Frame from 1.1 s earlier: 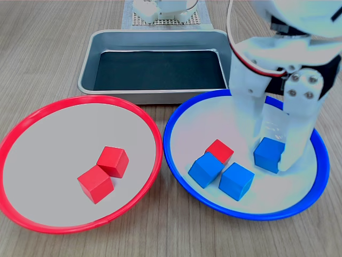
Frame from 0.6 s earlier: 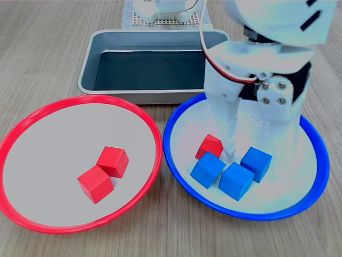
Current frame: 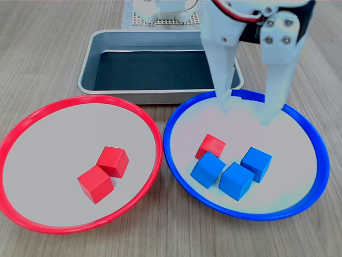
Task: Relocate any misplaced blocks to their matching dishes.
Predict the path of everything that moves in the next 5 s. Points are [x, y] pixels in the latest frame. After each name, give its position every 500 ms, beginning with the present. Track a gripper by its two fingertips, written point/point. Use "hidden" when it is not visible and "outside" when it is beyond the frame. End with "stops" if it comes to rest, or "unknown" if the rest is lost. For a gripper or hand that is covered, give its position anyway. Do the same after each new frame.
red cube: [210, 148] [210, 148] [210, 148] [210, 147] [209, 145] [194, 134] [130, 124] [72, 131] [77, 148] [82, 165] [82, 165]
white robot gripper: [226, 111]/[264, 125] [203, 120]/[241, 134] [192, 136]/[227, 149] [193, 146]/[226, 159] [194, 149]/[223, 159] [180, 140]/[206, 151] [119, 132]/[139, 143] [59, 135]/[73, 147] [55, 143]/[72, 157] [52, 152]/[72, 167] [132, 69]/[142, 67]

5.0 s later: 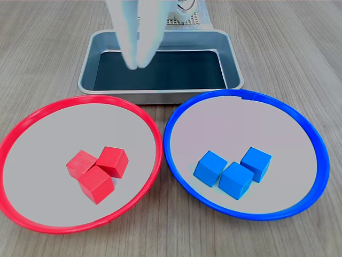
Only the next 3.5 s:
white robot gripper: [132, 69]/[142, 67] [168, 14]/[172, 14] [168, 26]/[171, 27] [169, 38]/[171, 39] [169, 50]/[171, 51] stops

